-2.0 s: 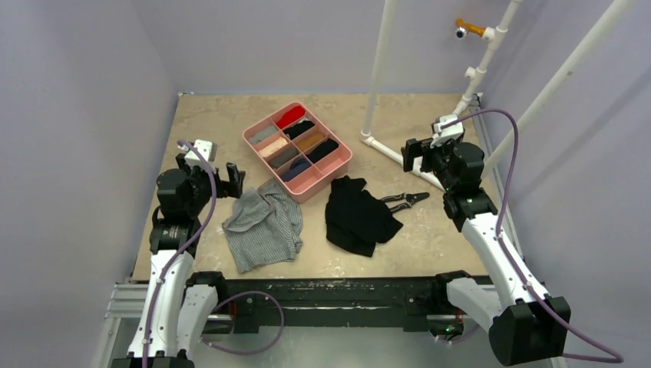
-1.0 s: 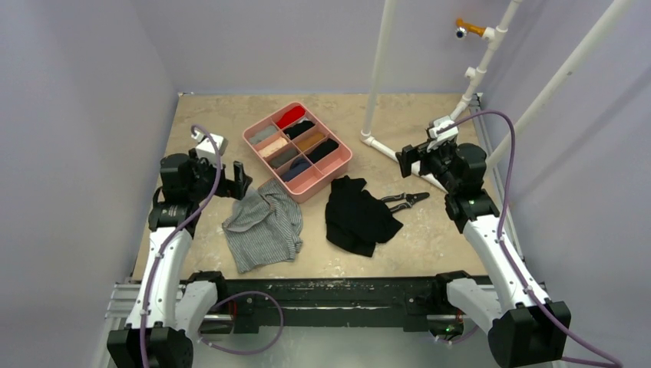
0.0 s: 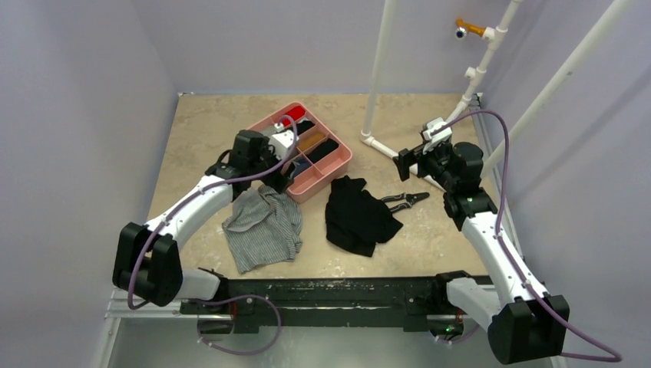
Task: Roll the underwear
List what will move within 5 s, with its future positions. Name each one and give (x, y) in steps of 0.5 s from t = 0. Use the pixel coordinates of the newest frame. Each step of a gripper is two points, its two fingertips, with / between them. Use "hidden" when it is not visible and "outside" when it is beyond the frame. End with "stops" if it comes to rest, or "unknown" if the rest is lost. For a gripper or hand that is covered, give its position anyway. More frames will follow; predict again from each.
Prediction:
gray underwear: (262, 228) (262, 228) (262, 228) (260, 228) (251, 219) (242, 216) (233, 214) (223, 216) (204, 220) stops
pink divided organizer tray: (297, 151) (297, 151) (293, 148) (275, 138) (253, 130) (234, 132) (215, 134) stops
robot's left gripper: (275, 166)/(292, 181) (308, 180)/(316, 192) (296, 188)/(296, 189) (265, 176)/(265, 176) (239, 167)/(239, 167) (200, 171)/(202, 174) (206, 171)/(220, 191) (241, 210)/(245, 220) (208, 220)/(208, 220) (185, 196)/(198, 209) (193, 186)/(213, 199)
robot's right gripper: (394, 157)/(421, 142) (394, 157)/(420, 143) (392, 158)/(418, 143) (391, 162)/(417, 146) (391, 162)/(417, 146) (391, 162)/(416, 146) (390, 163)/(415, 147) (389, 164)/(414, 148) (389, 165)/(413, 149) (356, 202)/(369, 178) (342, 240)/(344, 227)

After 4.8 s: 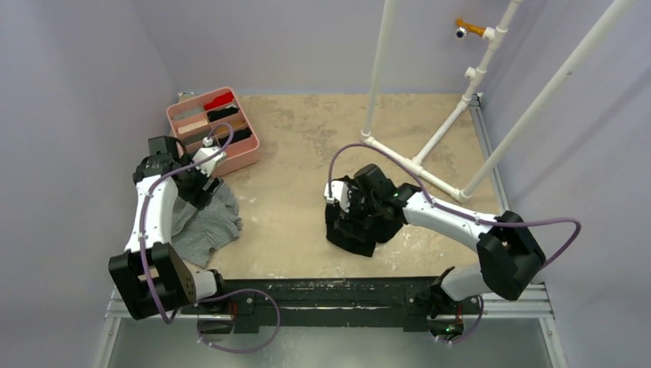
black underwear: (359, 217) (322, 207) (303, 206) (305, 209) (307, 211) (309, 214) (311, 217) (310, 217) (312, 215) (327, 205) (341, 196)
robot's left gripper: (191, 189)/(209, 203) (199, 184)/(220, 197) (210, 183)/(229, 197) (248, 198)/(259, 218) (260, 204)/(266, 217) (264, 207)/(270, 217) (265, 210)/(268, 216) (259, 200)/(268, 214) (252, 185)/(266, 202) (253, 165)/(270, 183) (255, 172)/(271, 190)
robot's right gripper: (344, 234)/(348, 210) (324, 214)/(324, 214) (337, 212)/(342, 192) (347, 224)/(355, 199) (350, 227)/(358, 202) (352, 227)/(360, 202) (353, 234)/(361, 212) (348, 235)/(353, 217) (340, 203)/(340, 203) (335, 166)/(336, 161) (348, 212)/(358, 188)

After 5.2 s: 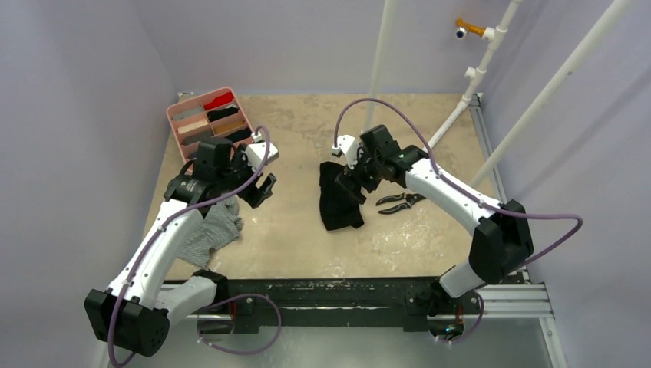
black underwear: (341, 196) (341, 196) (340, 195) (335, 188) (332, 183) (332, 183) (332, 183) (336, 182) (342, 184) (349, 192) (355, 197)
robot's left gripper: (255, 175)/(271, 192) (256, 179)/(271, 197) (256, 179)/(272, 196) (254, 170)/(272, 186) (229, 170)/(251, 183) (238, 174)/(257, 186) (240, 174)/(259, 186) (249, 168)/(266, 180) (287, 166)/(296, 183) (317, 172)/(318, 190) (332, 183)/(329, 200)
robot's right gripper: (349, 196)/(362, 176) (343, 177)/(354, 167) (344, 177)/(344, 177) (323, 140)/(323, 140) (301, 207)/(308, 190) (333, 162)/(346, 149) (332, 177)/(340, 166) (340, 168)/(340, 168) (358, 191)/(358, 191) (372, 211)/(372, 211) (381, 205)/(381, 205)

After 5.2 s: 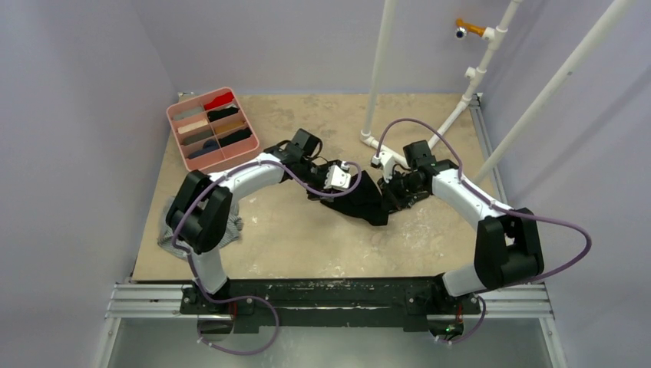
black underwear: (357, 198) (357, 198) (357, 198) (357, 197) (351, 188) (344, 179) (334, 180) (324, 199) (319, 208) stops
robot's left gripper: (337, 183)/(334, 199) (341, 181)/(338, 191) (337, 186)/(336, 190) (331, 188)/(331, 188) (318, 168)/(318, 168) (290, 151)/(290, 151) (279, 90)/(279, 90) (284, 221)/(284, 231) (278, 209)/(281, 227) (258, 195)/(269, 211) (244, 192)/(259, 205)
robot's right gripper: (381, 208)/(381, 208) (381, 208)/(381, 208) (381, 208)/(381, 208) (381, 204)/(381, 204) (375, 166)/(375, 166) (373, 141)/(373, 141) (362, 92)/(362, 92) (361, 233)/(363, 216) (353, 207)/(359, 190) (340, 228)/(342, 211) (344, 265)/(342, 252)

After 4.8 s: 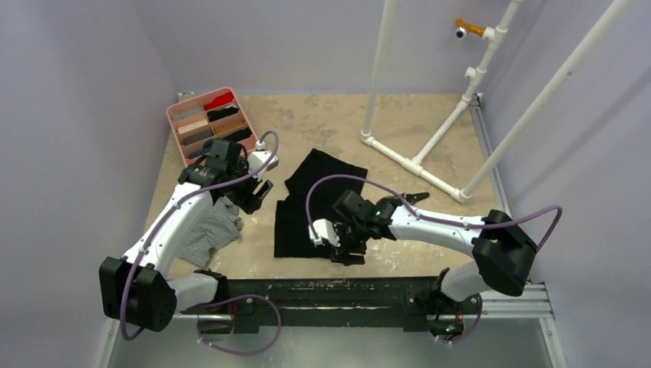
black underwear: (319, 208) (319, 208) (319, 208) (319, 205) (319, 200) (319, 197) (321, 195) (321, 194) (322, 194) (327, 197) (332, 209)
robot's left gripper: (245, 193)/(260, 206) (243, 192)/(258, 205) (243, 191)/(258, 205) (269, 218)/(276, 239) (288, 226)/(291, 247) (292, 222)/(297, 247) (301, 221)/(304, 248) (300, 232)/(300, 250) (301, 237)/(300, 246) (298, 247)/(298, 247) (297, 256)/(297, 256)
robot's right gripper: (344, 264)/(341, 247) (342, 263)/(340, 252) (340, 256)/(340, 256) (339, 225)/(339, 225) (345, 224)/(345, 224) (344, 223)/(344, 223) (341, 212)/(341, 212) (343, 211)/(343, 211) (343, 211)/(343, 211) (353, 226)/(353, 226) (361, 242)/(361, 242)

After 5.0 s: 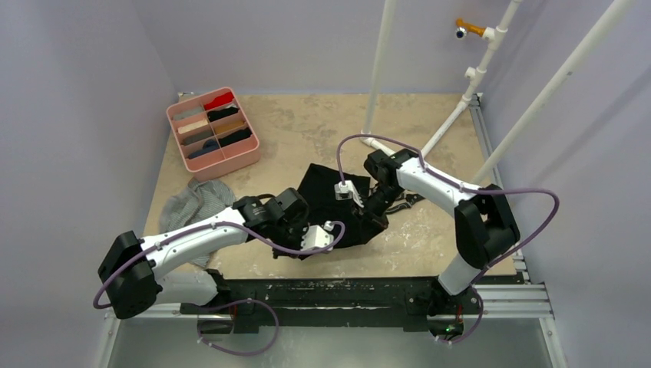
black underwear: (333, 209) (328, 205) (331, 196) (332, 193) (330, 191) (330, 191) (330, 191) (330, 191) (333, 200) stops
robot's left gripper: (297, 257)/(297, 257) (299, 214)/(299, 214) (310, 171)/(310, 171) (311, 172)/(311, 172) (306, 165)/(307, 167) (288, 158)/(301, 171) (299, 188)/(311, 198) (297, 204)/(310, 210) (295, 220)/(306, 225) (294, 207)/(302, 215) (307, 214)/(313, 218)
robot's right gripper: (361, 242)/(361, 242) (361, 222)/(361, 222) (366, 181)/(366, 181) (367, 181)/(367, 181) (365, 175)/(367, 172) (364, 181)/(373, 172) (351, 206)/(357, 196) (351, 212)/(357, 202) (358, 222)/(362, 210) (346, 194)/(351, 183) (340, 202)/(345, 194)

